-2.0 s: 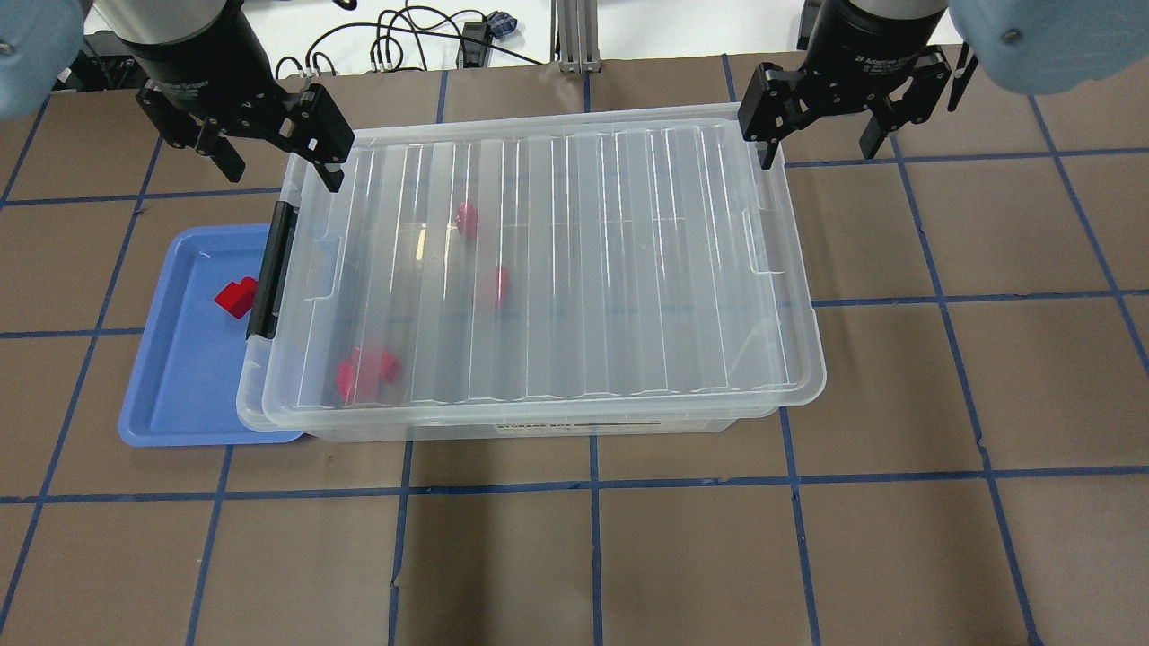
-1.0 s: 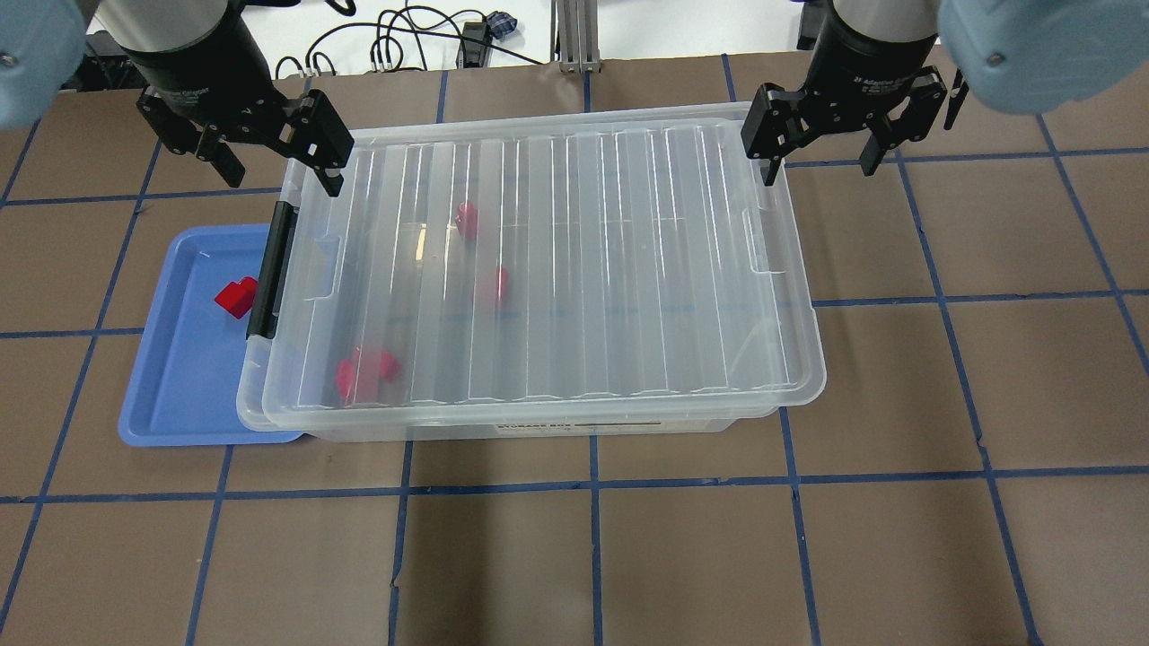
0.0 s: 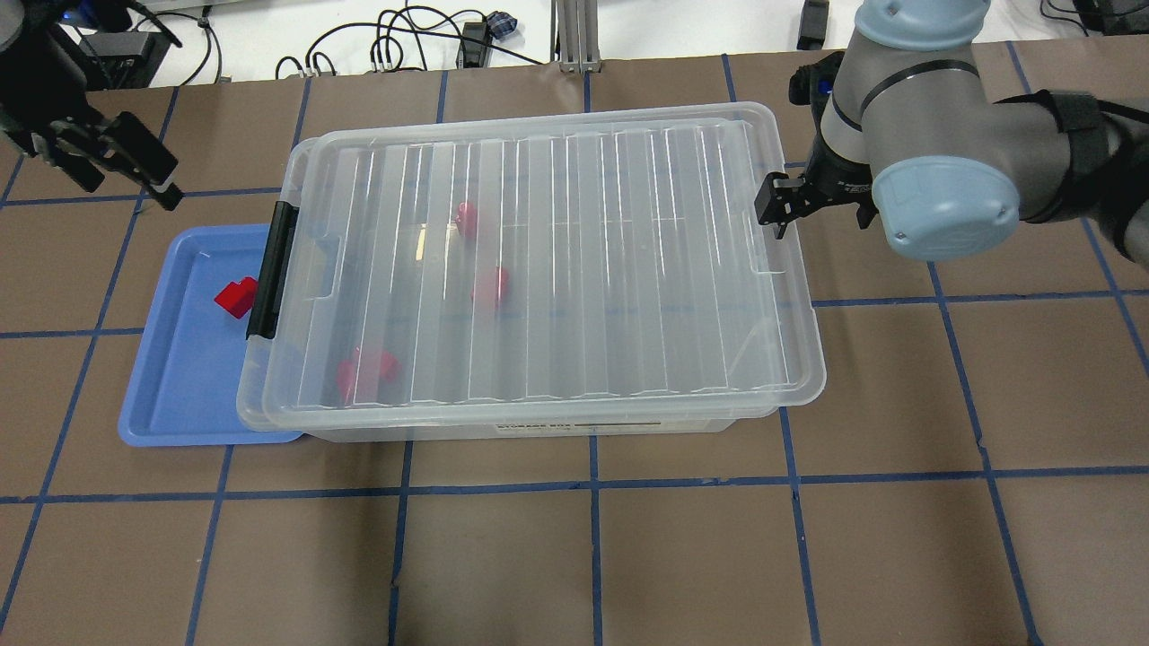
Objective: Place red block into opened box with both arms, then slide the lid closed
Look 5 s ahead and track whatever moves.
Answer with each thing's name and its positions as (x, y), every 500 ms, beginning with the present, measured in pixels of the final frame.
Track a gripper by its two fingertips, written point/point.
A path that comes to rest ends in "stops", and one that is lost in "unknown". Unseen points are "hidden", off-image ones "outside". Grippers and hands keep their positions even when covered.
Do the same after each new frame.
clear plastic lid: (539, 264) (583, 261) (676, 257) (716, 258) stops
red block: (237, 296) (237, 296) (237, 296) (237, 296) (237, 296) (238, 284) (252, 260) (274, 232) (296, 205) (369, 243) (388, 276)
robot's left gripper: (102, 185)/(177, 201) (56, 219)/(110, 243) (123, 256)/(167, 276) (177, 260)/(218, 282) (208, 287)/(252, 305) (228, 299)/(254, 308) (217, 247)/(235, 255) (184, 185)/(207, 189) (288, 209)/(315, 209) (363, 249)/(388, 248) (382, 280)/(405, 279)
robot's right gripper: (784, 226)/(861, 219) (822, 226)/(902, 215) (927, 225)/(1018, 212) (969, 227)/(1064, 219) (888, 161)/(981, 162) (822, 136)/(919, 144) (818, 151)/(915, 160) stops

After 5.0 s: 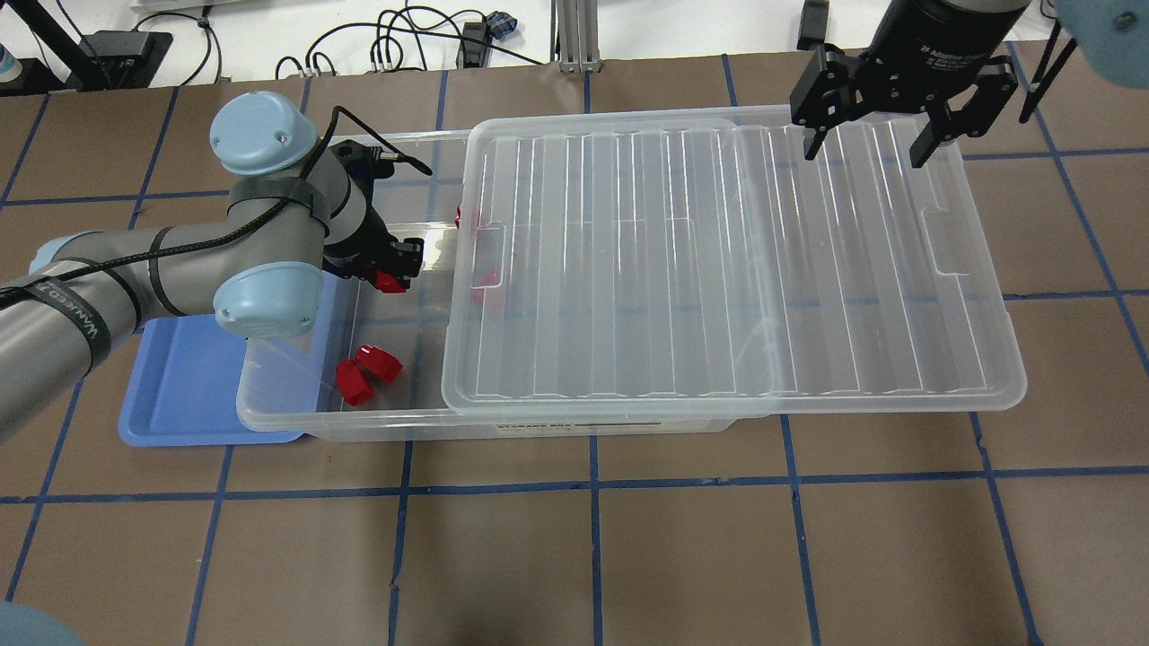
clear plastic lid: (722, 258) (722, 258) (722, 258) (722, 258) (722, 258) (722, 258) (722, 258) (722, 258) (722, 258) (714, 258) (695, 257)
red block: (388, 276) (400, 310) stops
robot's left gripper: (382, 280)/(405, 279) (366, 276)/(406, 276) (314, 215)/(387, 216) (256, 167)/(345, 169) (241, 198)/(334, 205) (250, 183)/(340, 192) stops
robot's right gripper: (814, 152)/(910, 161) (814, 152)/(910, 161) (814, 152)/(910, 161) (815, 153)/(911, 161) (818, 154)/(915, 161) (817, 154)/(914, 162) (817, 155)/(914, 163) (906, 155)/(1003, 157) (1040, 240)/(1129, 239) (1020, 272)/(1103, 273) (976, 269)/(1055, 270)

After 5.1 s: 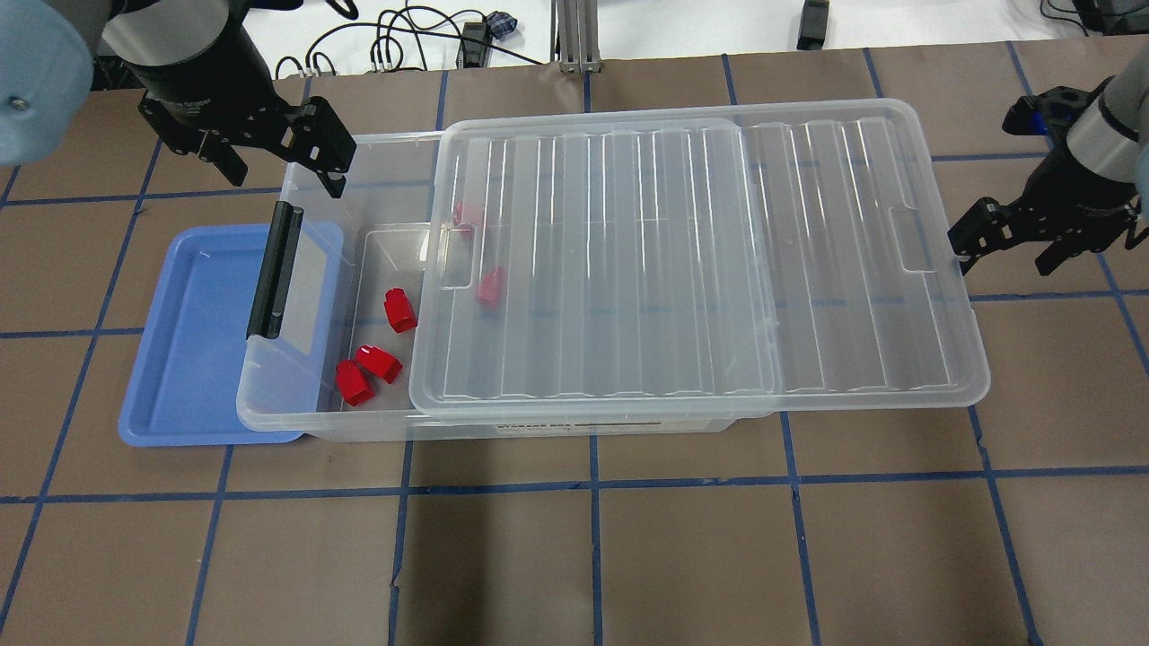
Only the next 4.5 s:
clear plastic lid: (689, 257) (608, 259) (556, 262) (537, 264) stops
robot's right gripper: (959, 267)/(1037, 268) (879, 262)/(956, 260) (820, 265)/(894, 257) (814, 238)/(890, 227) (809, 187)/(898, 174) (791, 163)/(883, 151) stops

